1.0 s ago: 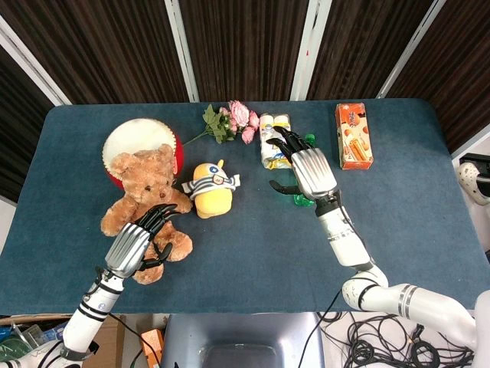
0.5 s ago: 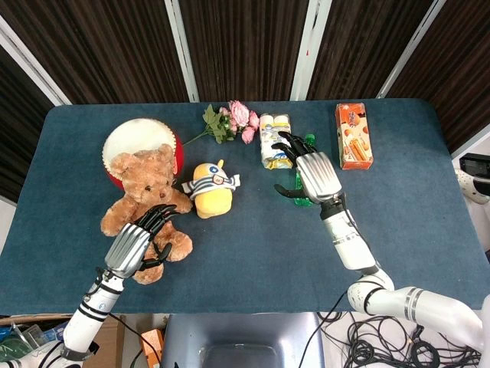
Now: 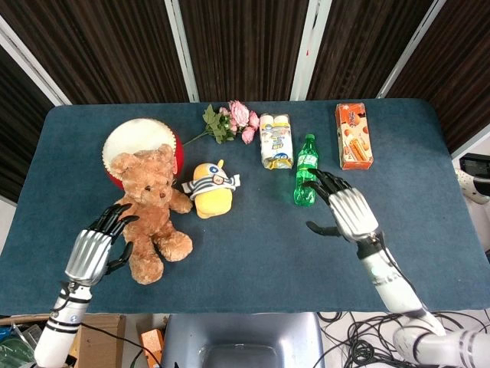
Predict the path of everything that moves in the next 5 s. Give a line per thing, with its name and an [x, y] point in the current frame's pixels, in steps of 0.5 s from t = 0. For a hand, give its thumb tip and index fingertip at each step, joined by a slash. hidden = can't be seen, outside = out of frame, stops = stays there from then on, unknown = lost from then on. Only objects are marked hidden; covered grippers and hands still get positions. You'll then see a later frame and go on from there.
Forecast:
left robot hand: [130, 243]/[138, 218] [104, 248]/[106, 225] [109, 245]/[105, 219] [107, 232]/[96, 205] [113, 235]/[104, 210] [115, 234]/[107, 212] [113, 231]/[106, 212] [114, 231]/[106, 212] [113, 232]/[106, 213] [115, 240]/[108, 215] [101, 259]/[93, 217]
right robot hand: [307, 223]/[302, 184] [391, 268]/[391, 232] [394, 287]/[393, 251] [393, 287]/[392, 252] [392, 287]/[391, 252] [391, 286]/[390, 253] [390, 287]/[389, 254] [390, 287]/[388, 254] [390, 287]/[388, 254] [391, 286]/[390, 253] [394, 284]/[394, 250]

